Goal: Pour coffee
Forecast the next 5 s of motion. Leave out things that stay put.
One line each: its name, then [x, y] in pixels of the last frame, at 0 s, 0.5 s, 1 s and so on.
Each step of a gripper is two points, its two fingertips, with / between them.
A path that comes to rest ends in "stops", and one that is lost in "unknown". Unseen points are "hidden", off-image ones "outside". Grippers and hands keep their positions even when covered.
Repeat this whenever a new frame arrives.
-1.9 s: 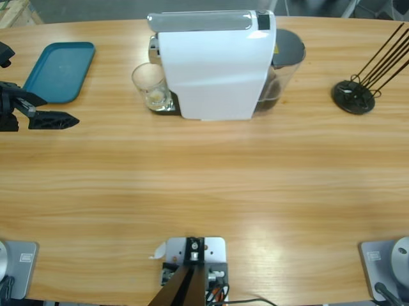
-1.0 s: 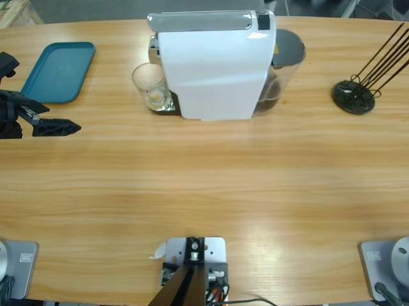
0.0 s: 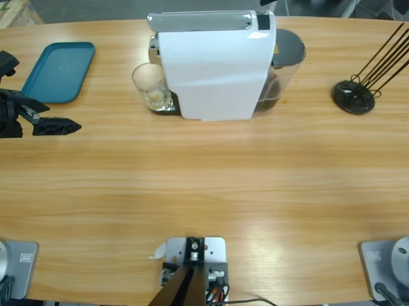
left gripper: [82, 126]/[50, 109] [82, 127]/[50, 110] [83, 127]/[52, 109] [84, 127]/[54, 106] [81, 131]/[54, 107] [79, 143]/[54, 115] [72, 146]/[47, 116] [39, 156]/[17, 118] [25, 164]/[6, 123] [10, 169]/[0, 129] outside
right gripper: [260, 4]/[262, 1] [260, 9]/[262, 5] [261, 8]/[263, 4] outside [315, 90]/[332, 67] [329, 124]/[346, 85] [325, 149]/[343, 103] [323, 135]/[343, 89] [333, 139]/[356, 97] [353, 152]/[379, 110] [359, 147]/[389, 106]

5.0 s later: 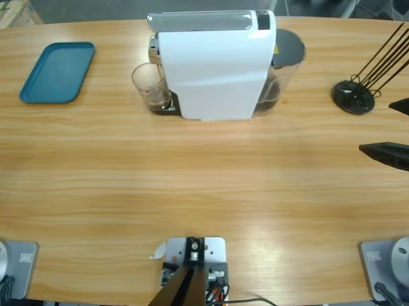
left gripper: outside outside [15, 145]/[0, 107] [22, 132]/[8, 96] [55, 124]/[27, 89] [63, 126]/[33, 91] [65, 129]/[36, 92] [67, 130]/[39, 94] [69, 132]/[41, 95] [70, 132]/[42, 95] [74, 131]/[46, 94]

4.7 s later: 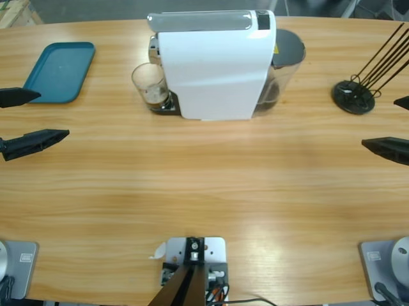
clear glass cup: [151, 87] [151, 87] [151, 87] [151, 87] [151, 87] [151, 87] [151, 87] [151, 87] [151, 86] [151, 86] [115, 76]
left gripper: [70, 132]/[42, 95] [77, 130]/[49, 94] [83, 129]/[56, 92] [95, 124]/[68, 88] [123, 106]/[99, 73] [152, 89]/[130, 57] [161, 87]/[141, 57] [166, 89]/[147, 61] [166, 90]/[151, 68] [166, 90]/[151, 68] [129, 78]/[111, 59]
right gripper: [361, 142]/[393, 103] [361, 142]/[393, 103] [361, 142]/[393, 103] [361, 142]/[393, 103] [360, 142]/[392, 103] [360, 143]/[391, 103] [357, 143]/[388, 104] [353, 144]/[384, 106] stops

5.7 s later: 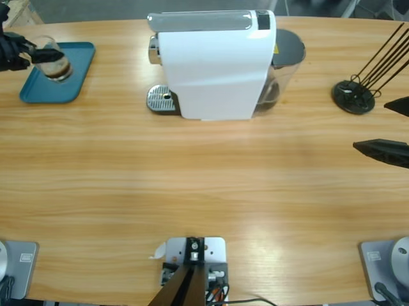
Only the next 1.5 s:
clear glass cup: [51, 59] [47, 49] [51, 54] [52, 56]
left gripper: [65, 55]/[42, 43] [60, 44]/[43, 35] [63, 48]/[46, 39] [60, 53]/[39, 44]

